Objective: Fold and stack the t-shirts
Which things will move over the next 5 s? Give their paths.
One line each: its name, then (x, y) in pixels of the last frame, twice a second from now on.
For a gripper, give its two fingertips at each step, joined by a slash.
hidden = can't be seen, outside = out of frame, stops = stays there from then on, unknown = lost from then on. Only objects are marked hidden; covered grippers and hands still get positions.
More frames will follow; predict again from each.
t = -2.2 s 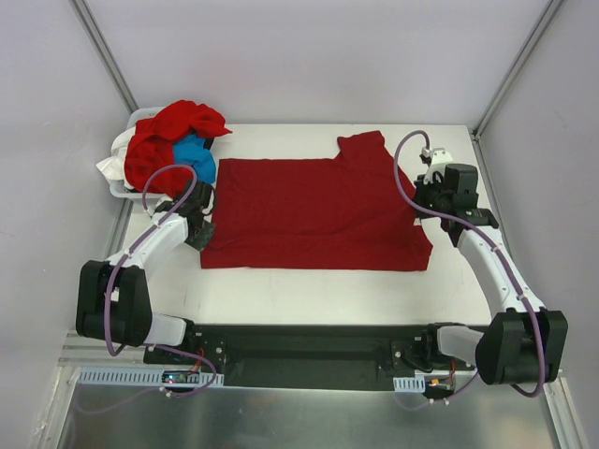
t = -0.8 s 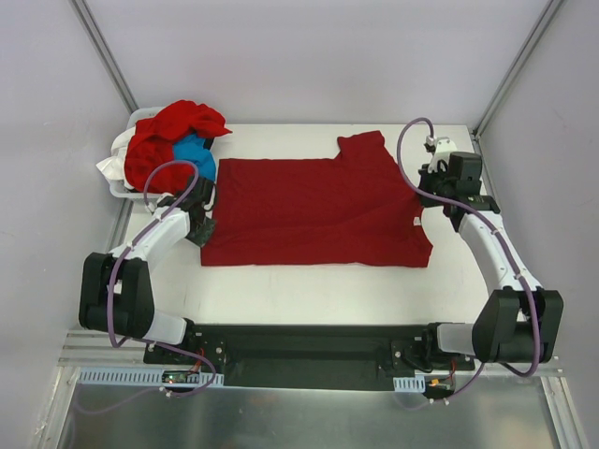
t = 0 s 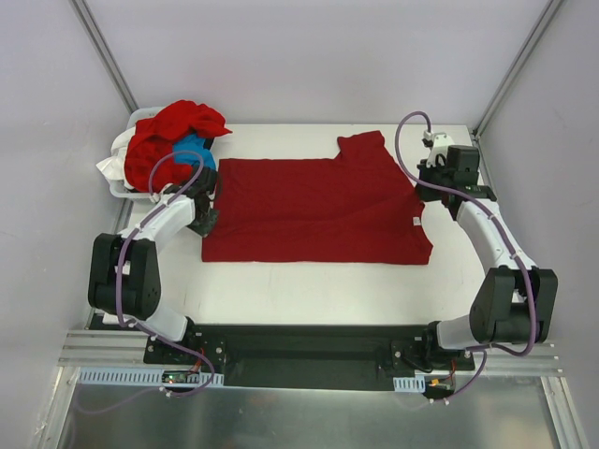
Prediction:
dark red t-shirt: (321, 206) (322, 205) (322, 205) (322, 205) (322, 205) (322, 205) (322, 206) (324, 213) (327, 227) (328, 238) (326, 247)
robot's left gripper: (207, 230)/(207, 230) (206, 229)/(211, 223) (191, 214)/(215, 188) (207, 256)/(233, 235) (222, 248)/(247, 228) (229, 232)/(253, 212) (229, 239)/(252, 220) (228, 248)/(247, 226) (226, 266)/(245, 243) (226, 281)/(244, 258) (216, 270)/(242, 251)
robot's right gripper: (417, 188)/(417, 188) (415, 188)/(423, 188) (411, 173)/(443, 173) (390, 233)/(419, 243) (354, 210)/(380, 222) (368, 213)/(395, 225) (371, 233)/(398, 245) (376, 238)/(403, 252) (384, 259)/(410, 275) (385, 268)/(411, 285) (393, 250)/(424, 264)

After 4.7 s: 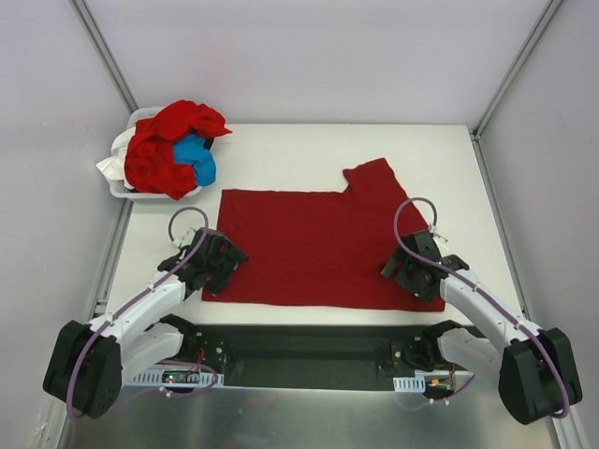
robot's left gripper: (225, 284)/(244, 261) (217, 210)/(246, 194) (219, 202)/(242, 195) (213, 204)/(232, 195) (212, 198)/(228, 188) (216, 198)/(231, 191) (222, 200)/(237, 194) (214, 200)/(227, 193) (216, 197)/(223, 194) stops
robot's right gripper: (386, 275)/(413, 292) (395, 183)/(430, 193) (381, 172)/(410, 178) (376, 169)/(403, 174) (377, 170)/(404, 175) (377, 168)/(403, 174) (376, 168)/(402, 174) (376, 169)/(402, 175) (375, 169)/(401, 175) (372, 171)/(398, 176) (372, 167)/(390, 171)

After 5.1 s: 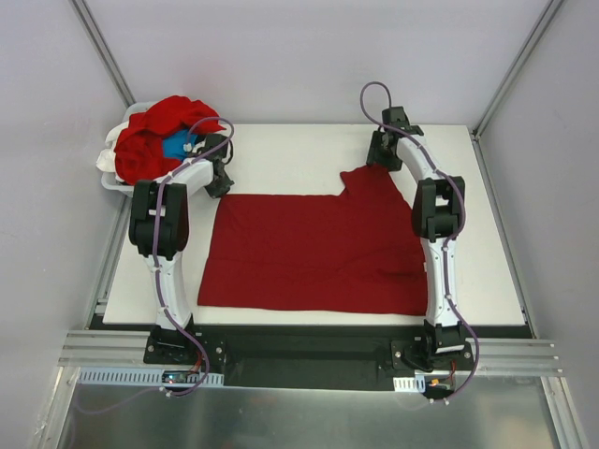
robot's left gripper: (220, 195)/(220, 194) (221, 194)/(221, 194) (224, 190)/(224, 190) (222, 191)/(223, 191) (219, 193)/(220, 193) (216, 199)/(217, 199) (215, 204)/(215, 204) (220, 196)/(220, 195) (210, 190)/(229, 184) (208, 187)/(225, 181) (211, 192)/(224, 187)
robot's right gripper: (372, 166)/(388, 170) (382, 168)/(382, 168) (382, 157)/(382, 157) (391, 150)/(391, 150) (400, 148)/(400, 148) (404, 161)/(404, 161) (408, 168)/(408, 168) (399, 162)/(399, 162) (391, 164)/(391, 164) stops

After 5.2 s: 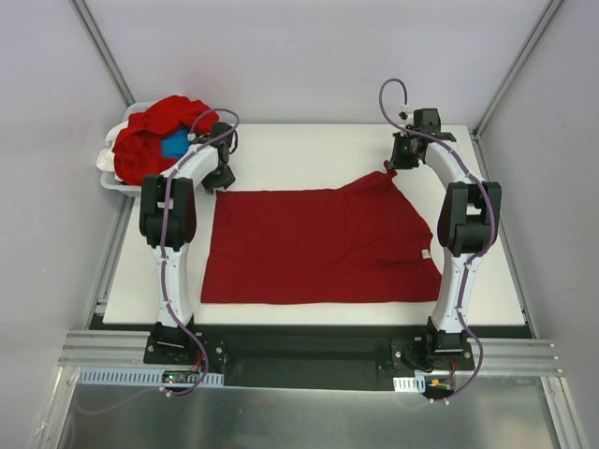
robot's left gripper: (210, 192)/(222, 188) (210, 192)/(218, 188) (212, 191)/(219, 188) (212, 191)/(221, 188) (215, 198)/(218, 196) (219, 194)/(219, 194) (223, 186)/(224, 186) (216, 188)/(216, 188) (219, 184)/(220, 184) (208, 175)/(237, 169) (254, 236)/(281, 228)
robot's right gripper: (390, 167)/(390, 167) (390, 167)/(390, 167) (390, 169)/(390, 169) (390, 168)/(390, 168) (389, 171)/(389, 171) (390, 170)/(390, 170) (392, 168)/(392, 168) (398, 160)/(398, 160) (398, 162)/(398, 162) (390, 147)/(417, 153) (366, 230)/(394, 239)

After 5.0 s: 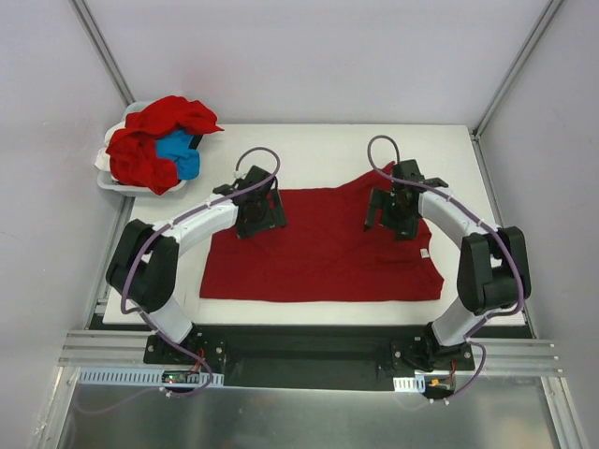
dark red t-shirt: (328, 240) (329, 240) (354, 244) stops
robot's left gripper: (254, 233)/(281, 225) (262, 247)/(287, 237) (290, 254)/(315, 244) (271, 226)/(297, 215) (252, 214)/(277, 204) (255, 202)/(279, 192) (244, 184)/(266, 177) (237, 186)/(255, 181) (236, 190)/(251, 185) (239, 192)/(249, 189) (245, 188)/(245, 188)
robot's right gripper: (366, 229)/(394, 238) (368, 226)/(396, 234) (395, 228)/(423, 237) (392, 180)/(423, 187) (381, 180)/(409, 189) (384, 182)/(412, 191) (388, 170)/(416, 180) (389, 175)/(416, 184) (391, 173)/(419, 182) (393, 170)/(420, 178) (401, 166)/(427, 174)

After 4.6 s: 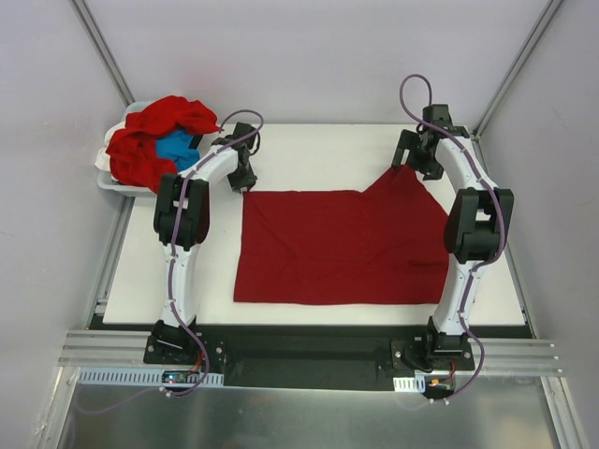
dark red t-shirt: (356, 241) (356, 241) (356, 241) (356, 241) (356, 241) (353, 237) stops
robot's right gripper: (397, 169)/(424, 178) (399, 166)/(426, 175) (402, 161)/(423, 168) (399, 148)/(426, 156) (372, 160)/(398, 167) (360, 159)/(383, 170) (352, 151)/(374, 162) (391, 134)/(415, 142) (385, 163)/(407, 173) (399, 158)/(427, 169) (390, 209)/(417, 220)

